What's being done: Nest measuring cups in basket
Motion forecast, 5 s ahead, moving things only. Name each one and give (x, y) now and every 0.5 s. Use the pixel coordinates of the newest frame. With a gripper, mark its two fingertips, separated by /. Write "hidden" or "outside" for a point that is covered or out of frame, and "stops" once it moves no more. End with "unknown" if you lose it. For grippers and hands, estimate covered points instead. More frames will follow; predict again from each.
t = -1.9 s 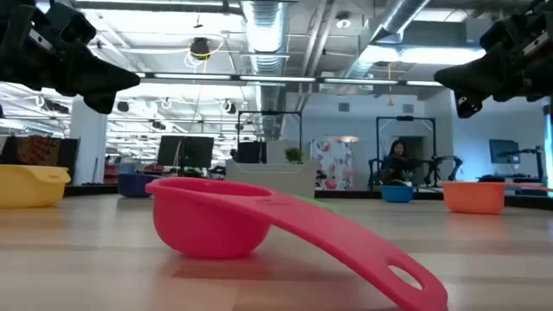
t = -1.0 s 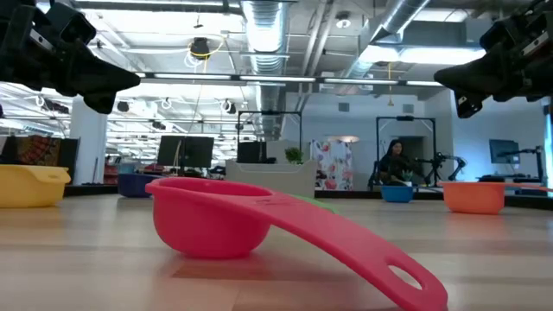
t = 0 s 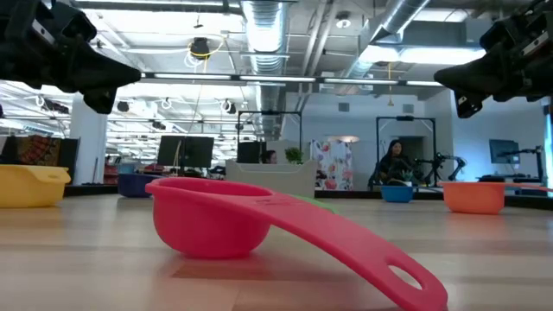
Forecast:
robot's left gripper: (138, 76)/(138, 76) (132, 76)/(132, 76) (145, 131)/(145, 131) (130, 131)/(134, 130) (110, 153)/(123, 152) (107, 168)/(121, 166) (115, 170)/(124, 166) (106, 153)/(111, 145) (78, 155)/(84, 151) (125, 143)/(132, 144) (76, 153)/(76, 152)
robot's right gripper: (437, 80)/(434, 83) (434, 65)/(432, 69) (419, 98)/(419, 102) (379, 68)/(381, 78) (345, 63)/(349, 74) (342, 44)/(345, 57) (357, 30)/(356, 48) (366, 35)/(364, 54) (364, 47)/(364, 65) (353, 48)/(355, 64) (381, 42)/(379, 62)

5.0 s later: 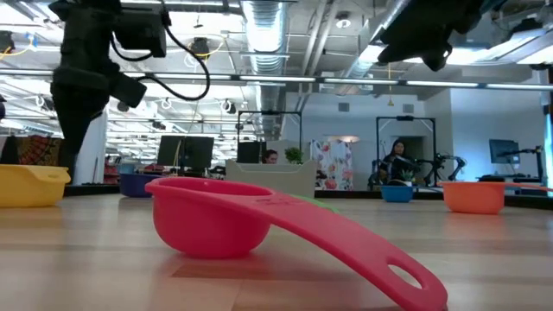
yellow measuring cup: (30, 186) (30, 186) (36, 185) (42, 185) (51, 183) (28, 120) hidden hidden hidden hidden hidden
robot's left gripper: (76, 153)/(76, 152) (57, 164)/(53, 165) (53, 172)/(51, 173) (48, 181)/(47, 182) (53, 175)/(53, 175) (67, 141)/(67, 141) outside outside outside outside outside
robot's right gripper: (381, 42)/(379, 62) (387, 33)/(384, 54) (391, 29)/(388, 51) (396, 24)/(392, 48) (395, 26)/(391, 47) (392, 27)/(389, 46) (387, 17)/(385, 37) (380, 8)/(379, 29) (379, 2)/(377, 25) (380, 1)/(377, 28) (382, 8)/(380, 33)

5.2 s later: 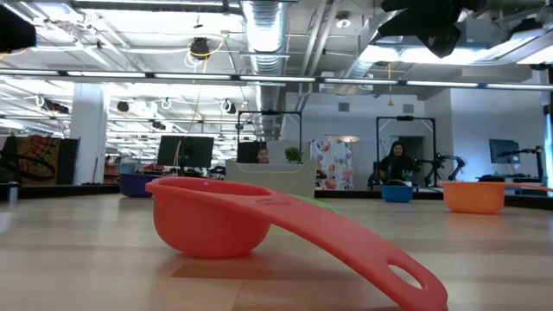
purple measuring cup: (139, 185) (139, 185) (139, 185) (139, 185) (139, 185) (140, 184) (132, 174) (88, 125) hidden hidden hidden
robot's left gripper: outside outside (130, 99)/(128, 100) (152, 128)/(161, 132) (138, 150)/(151, 153) (121, 181)/(134, 185) (134, 176)/(135, 177) (121, 136)/(120, 136) outside outside outside
robot's right gripper: (383, 9)/(380, 34) (380, 10)/(378, 35) (389, 17)/(387, 38) (387, 86)/(387, 97) (370, 84)/(373, 95) (375, 80)/(378, 91) (375, 81)/(378, 91) (363, 65)/(367, 77) (366, 49)/(372, 64) (347, 45)/(353, 65) (352, 38)/(358, 59)

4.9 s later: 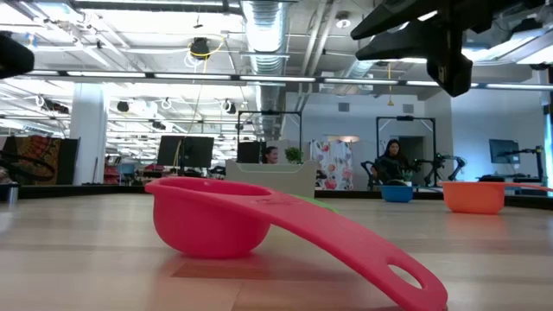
orange measuring cup: (478, 196) (478, 196) (478, 196) (478, 196) (478, 196) (478, 196) (454, 189) (394, 172) (330, 137) (286, 107) (262, 97)
robot's left gripper: outside outside (103, 104)/(93, 103) (177, 109)/(173, 107) (180, 96)/(178, 92) (180, 116)/(179, 114) (157, 137)/(155, 136) (164, 130)/(162, 128) (227, 90)/(228, 88) (260, 75)/(266, 77) (258, 81)/(259, 82)
robot's right gripper: (352, 38)/(358, 59) (351, 42)/(357, 62) (373, 119)/(381, 126) (368, 124)/(370, 128) (437, 138)/(437, 138) (461, 163)/(463, 159) (470, 191)/(475, 188) (418, 178)/(419, 179) (342, 123)/(343, 123) (292, 86)/(292, 86) (283, 73)/(284, 73)

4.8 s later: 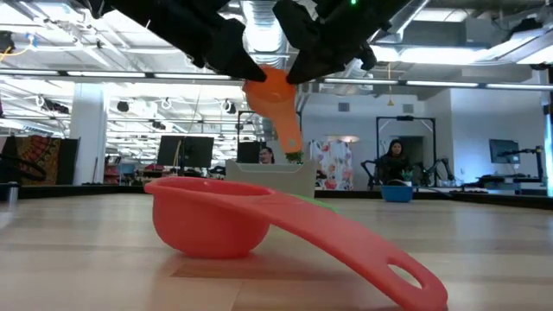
orange measuring cup: (274, 101) (245, 91) (73, 36) hidden hidden hidden hidden hidden hidden hidden hidden
robot's left gripper: (262, 75)/(266, 77) (248, 69)/(248, 69) (90, 56)/(90, 56) outside outside outside outside (62, 134)/(57, 132) (125, 126)/(124, 124) (137, 129)/(137, 129) (142, 130)/(143, 130)
robot's right gripper: (289, 80)/(289, 80) (279, 69)/(284, 72) (288, 78)/(303, 83) (291, 85)/(305, 89) (288, 86)/(303, 91) (288, 86)/(304, 91) (302, 67)/(316, 77) (363, 116)/(374, 115) (383, 161)/(393, 158) (398, 185)/(407, 181) (394, 186)/(402, 183)

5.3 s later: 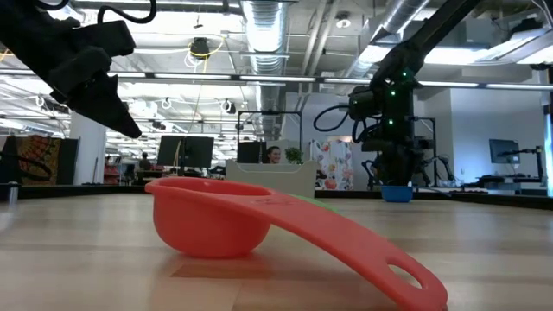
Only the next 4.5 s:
blue measuring cup: (398, 194) (391, 194) (391, 194) (394, 194) (381, 171) (322, 124) (271, 96) (254, 79) (251, 71) (252, 72)
robot's left gripper: (141, 132)/(142, 132) (140, 133)/(141, 132) (141, 131)/(143, 131) (140, 132)/(142, 131) (136, 134)/(136, 133) (145, 122)/(146, 121) (185, 60)/(187, 58) (205, 51)/(208, 51) (228, 25)/(229, 26) (245, 51)/(249, 57)
robot's right gripper: (398, 187)/(404, 186) (390, 187)/(394, 186) (384, 181)/(392, 178) (399, 205)/(407, 200) (389, 178)/(391, 178) (321, 125)/(322, 125) (276, 102)/(277, 102) (258, 76)/(260, 77) stops

